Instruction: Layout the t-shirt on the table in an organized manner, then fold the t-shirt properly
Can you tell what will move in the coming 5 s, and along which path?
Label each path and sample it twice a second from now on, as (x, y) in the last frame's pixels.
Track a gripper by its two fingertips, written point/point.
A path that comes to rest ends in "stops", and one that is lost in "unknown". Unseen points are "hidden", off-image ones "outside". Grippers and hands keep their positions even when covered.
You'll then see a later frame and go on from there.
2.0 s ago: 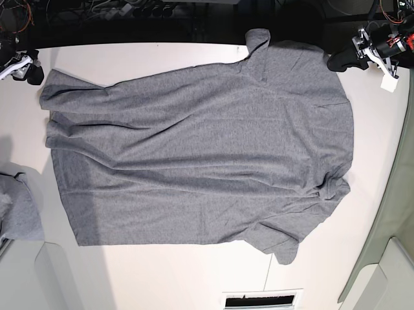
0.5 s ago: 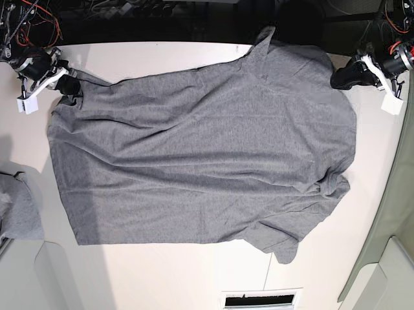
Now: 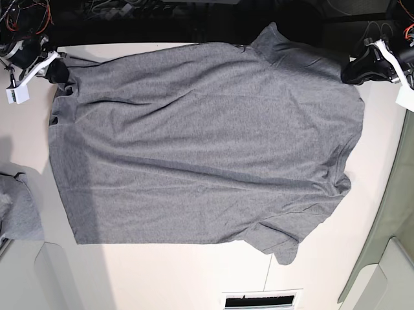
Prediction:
gray t-shirt: (204, 145) (201, 142) (197, 167) (201, 170) (202, 170) (202, 170) (202, 170) (202, 170) (202, 170) (202, 169) (187, 166)
robot's left gripper: (341, 78)/(341, 77) (355, 85)/(355, 84) (332, 145)/(332, 145) (321, 160)/(316, 158) (367, 143)/(359, 143) (355, 122)/(347, 123) (353, 115)/(341, 115) (353, 120)/(341, 121) (346, 142)/(343, 142) (283, 124)/(279, 122) (290, 160)/(287, 159)
robot's right gripper: (66, 82)/(65, 82) (53, 79)/(52, 79) (48, 121)/(48, 121) (54, 145)/(44, 140) (27, 131)/(17, 123) (46, 131)/(33, 125) (42, 130)/(26, 123) (41, 137)/(26, 128) (29, 169)/(29, 169) (94, 175)/(94, 175) (102, 137)/(102, 137)

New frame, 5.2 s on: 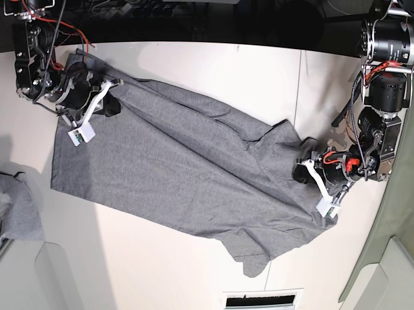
gray t-shirt: (181, 165) (181, 164) (182, 163) (186, 162) (190, 160) (193, 159) (194, 159) (197, 161) (199, 160) (206, 144) (222, 145)
robot's left gripper: (294, 179)/(291, 178) (285, 186)/(281, 184) (303, 173)/(300, 172) (291, 162)/(287, 161) (288, 191)/(285, 190) (256, 207)/(252, 206) (224, 160)/(221, 158) (156, 98)/(153, 95) (178, 87)/(175, 85) (241, 134)/(238, 132) (268, 153)/(265, 152)
robot's right gripper: (122, 114)/(122, 114) (144, 126)/(144, 126) (95, 177)/(95, 177) (85, 158)/(85, 158) (98, 109)/(98, 109) (104, 156)/(104, 156) (146, 202)/(146, 202) (221, 207)/(220, 207) (163, 181)/(163, 181) (164, 136)/(164, 136) (172, 152)/(172, 152)

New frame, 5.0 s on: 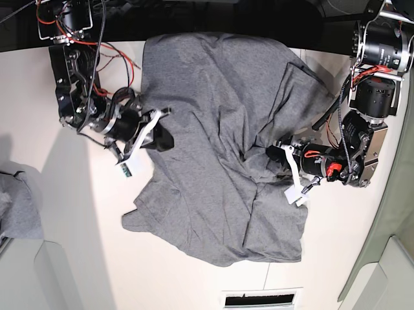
gray t-shirt: (222, 145) (221, 146) (218, 146) (222, 142) (227, 136) (226, 136) (223, 136) (214, 137) (205, 138) (201, 138) (197, 138)
robot's left gripper: (268, 153)/(265, 152) (265, 136)/(263, 134) (266, 79)/(265, 78) (290, 130)/(289, 129) (319, 179)/(318, 179) (326, 155)/(325, 155) (325, 130)/(325, 130) (326, 129)/(325, 128) (327, 128)/(326, 128) (327, 129)/(326, 128) (323, 130)/(319, 128)
robot's right gripper: (172, 152)/(172, 152) (189, 224)/(189, 224) (175, 185)/(175, 185) (162, 149)/(162, 149) (168, 131)/(168, 131) (140, 198)/(140, 198) (118, 175)/(118, 175) (88, 153)/(88, 153) (74, 153)/(74, 153) (59, 149)/(59, 149) (52, 157)/(52, 157)

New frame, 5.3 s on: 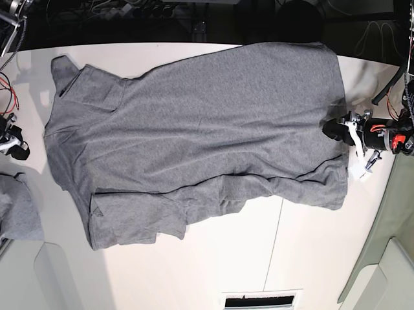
gray t-shirt: (195, 138) (195, 138) (195, 138) (195, 138) (197, 138) (197, 138) (195, 139) (191, 146) (191, 161) (199, 173) (194, 171)
robot's left gripper: (325, 129)/(320, 126) (344, 97)/(337, 95) (345, 76)/(337, 75) (337, 52)/(329, 52) (338, 61)/(329, 61) (335, 69)/(325, 69) (310, 71)/(309, 70) (328, 93)/(327, 92) (333, 138)/(332, 137) (326, 150)/(325, 150) (349, 164)/(341, 166)
robot's right gripper: (25, 158)/(25, 158) (23, 94)/(19, 92) (45, 93)/(37, 90) (71, 97)/(63, 94) (83, 99)/(75, 97) (85, 99)/(77, 97) (80, 98)/(79, 98) (54, 118)/(53, 117) (41, 167)/(40, 167) (69, 189)/(68, 189) (52, 199)/(41, 193)

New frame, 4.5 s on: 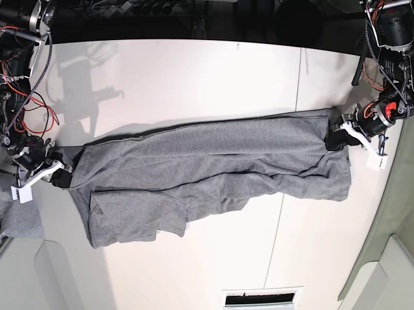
robot's left gripper: (326, 150)/(325, 150) (349, 164)/(341, 166) (344, 144)/(336, 145) (333, 139)/(325, 141) (334, 138)/(326, 139) (334, 137)/(326, 139) (336, 139)/(327, 140) (365, 163)/(351, 164) (345, 155)/(329, 155) (338, 132)/(320, 134) (333, 137)/(316, 141)
robot's right gripper: (69, 189)/(68, 189) (52, 199)/(41, 193) (45, 144)/(35, 137) (83, 143)/(72, 136) (90, 175)/(90, 175) (109, 228)/(109, 228) (116, 200)/(101, 196) (50, 202)/(39, 194) (68, 196)/(48, 188) (51, 167)/(36, 155) (71, 179)/(57, 165)

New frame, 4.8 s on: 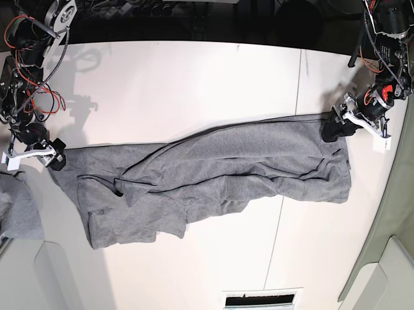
gray t-shirt: (197, 176) (198, 167) (199, 154) (191, 129) (182, 120) stops
robot's left gripper: (337, 133)/(320, 136) (319, 134)/(318, 134) (335, 112)/(334, 112) (332, 98)/(332, 98) (334, 101)/(323, 100) (354, 133)/(340, 130) (339, 146)/(323, 145) (365, 149)/(349, 149) (351, 134)/(336, 134) (357, 121)/(343, 126) (328, 117)/(317, 122)
robot's right gripper: (61, 170)/(47, 157) (69, 173)/(68, 172) (56, 134)/(55, 133) (44, 89)/(43, 88) (38, 88)/(29, 84) (13, 126)/(2, 120) (65, 157)/(51, 153) (70, 154)/(57, 150) (71, 155)/(58, 151) (72, 152)/(60, 148) (73, 152)/(60, 148)

